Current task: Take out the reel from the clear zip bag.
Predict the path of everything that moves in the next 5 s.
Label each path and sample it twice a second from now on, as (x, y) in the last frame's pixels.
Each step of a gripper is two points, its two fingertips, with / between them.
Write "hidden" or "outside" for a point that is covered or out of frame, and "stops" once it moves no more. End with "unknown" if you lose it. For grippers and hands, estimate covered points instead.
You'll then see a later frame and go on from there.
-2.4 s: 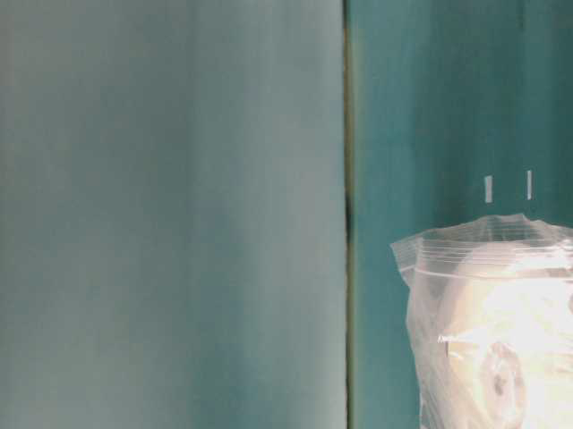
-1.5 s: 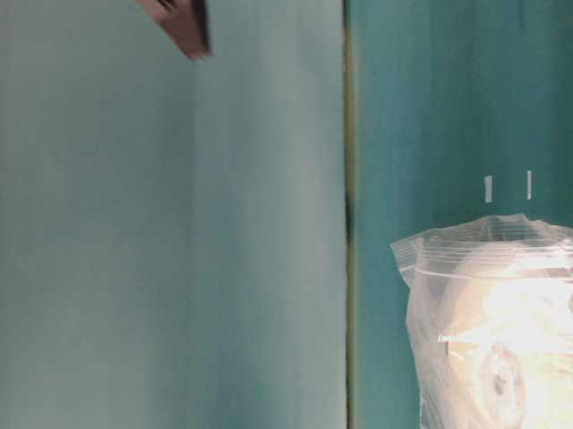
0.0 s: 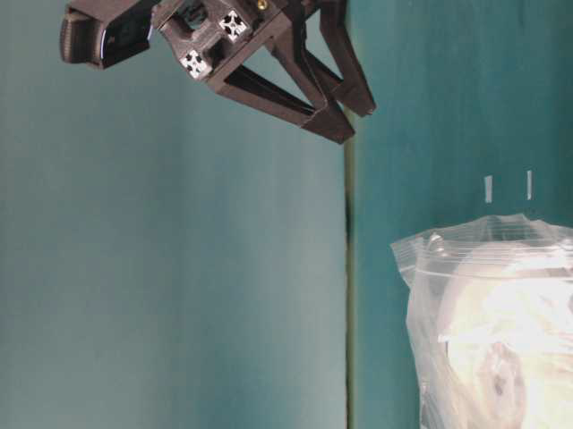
black gripper: (348, 139)/(370, 112) (392, 139)/(407, 110) (429, 169)/(440, 134) (454, 228)/(469, 185) (451, 265)/(478, 222) (467, 279)/(494, 233) (485, 288)/(510, 238) (486, 300)/(510, 249) (481, 308)/(507, 256) (476, 304)/(493, 267) (480, 271)/(486, 252)

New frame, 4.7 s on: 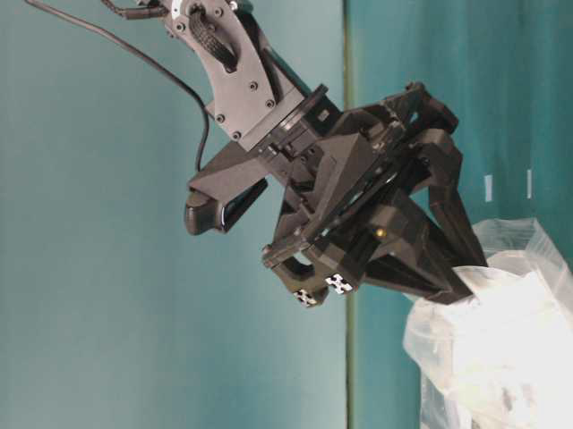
white plastic reel: (509, 390) (512, 360) (515, 302) (514, 246) (516, 182) (515, 130) (512, 81) (510, 58) (512, 41) stops
clear zip bag: (497, 344) (497, 336) (499, 334) stops
black gripper: (474, 301)/(487, 273) (487, 249)/(490, 232) (504, 191)/(505, 172) (498, 133)/(499, 114) (497, 72)/(497, 52) outside outside outside outside outside outside

